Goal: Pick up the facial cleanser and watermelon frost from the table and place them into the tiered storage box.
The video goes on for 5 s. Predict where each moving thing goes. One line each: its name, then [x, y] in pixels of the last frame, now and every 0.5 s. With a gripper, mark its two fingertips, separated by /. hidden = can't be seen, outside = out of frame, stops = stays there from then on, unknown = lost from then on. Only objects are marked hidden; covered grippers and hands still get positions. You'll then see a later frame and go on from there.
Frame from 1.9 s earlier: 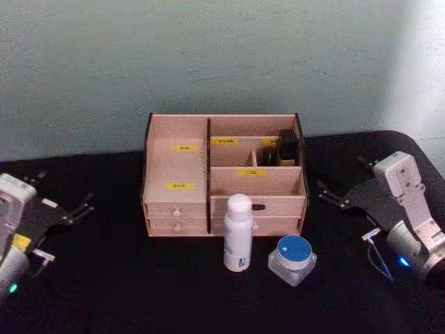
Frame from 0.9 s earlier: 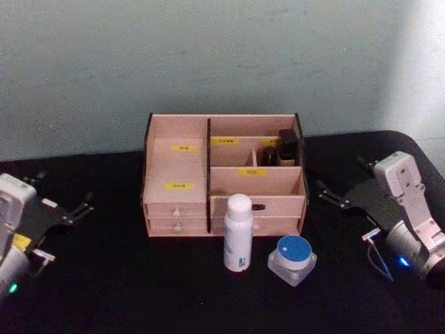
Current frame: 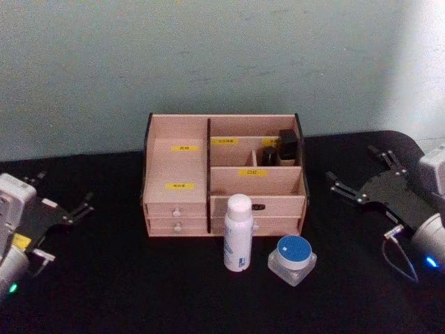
white cleanser bottle: [238, 233] [238, 233] [238, 233] [238, 233] [238, 233] [238, 233] [238, 233] [238, 233] [238, 233] [239, 224] [244, 181]
robot's right gripper: [331, 175]/[369, 150] [299, 213]/[330, 177] [264, 242]/[289, 203] [241, 242]/[265, 206] [230, 239]/[253, 204] [221, 241]/[244, 207] [220, 240]/[243, 207] [221, 237]/[241, 209] [224, 232]/[238, 213] [225, 230]/[239, 210] [229, 173]/[246, 153]

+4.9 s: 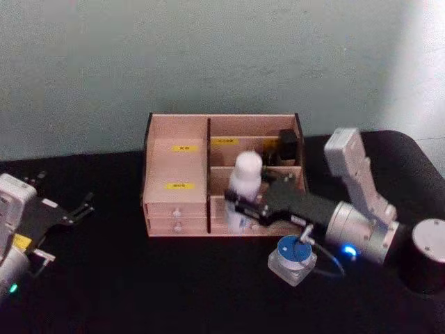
white cleanser bottle: [243, 193] [245, 135] [241, 125] [238, 128] [238, 137] [238, 141] [239, 144] [233, 146] stops
robot's right gripper: [229, 189]/[244, 169] [231, 124]/[249, 107] [225, 123]/[244, 107] [224, 124]/[242, 108] [224, 131]/[242, 117] [225, 142]/[242, 128] [225, 142]/[243, 128] [220, 146]/[247, 125] [221, 143]/[252, 119] [248, 148]/[279, 119] [281, 211]/[306, 175]

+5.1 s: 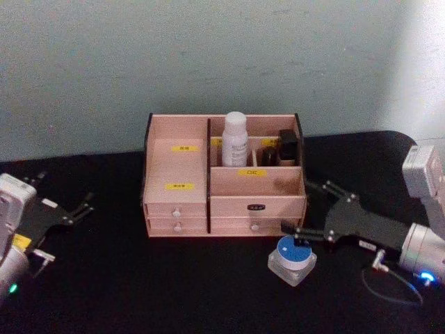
robot's right gripper: [285, 224]/[308, 188] [285, 256]/[307, 221] [284, 262]/[306, 228] [282, 261]/[304, 229] [281, 262]/[303, 230] [281, 265]/[302, 233] [280, 265]/[301, 233] [280, 265]/[301, 233] [280, 265]/[301, 233] [281, 262]/[299, 235] [282, 260]/[297, 237]

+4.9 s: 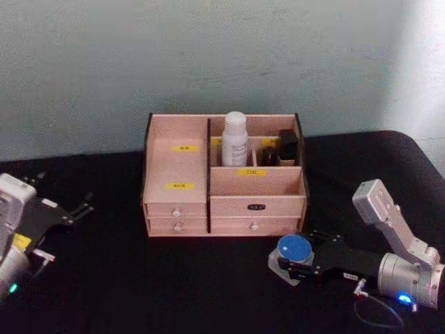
clear jar with blue lid: [292, 260] [291, 259] [272, 243] [249, 223] [216, 193] [196, 174] [184, 164] [178, 162] stops
robot's right gripper: [282, 260]/[297, 237] [282, 260]/[297, 237] [273, 252]/[287, 227] [240, 227]/[253, 199] [204, 193]/[219, 165] [181, 170]/[196, 144] [170, 160]/[187, 137] [167, 164]/[184, 142] [169, 162]/[186, 141] [169, 163]/[187, 140] [167, 167]/[190, 137]

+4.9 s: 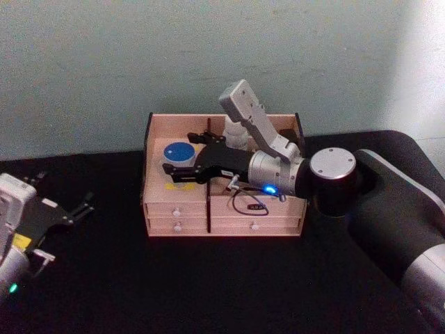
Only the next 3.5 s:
robot's right gripper: [167, 167]/[190, 137] [172, 162]/[196, 129] [216, 214]/[235, 174] [309, 178]/[340, 148] [347, 165]/[386, 145] [336, 179]/[374, 158] stops

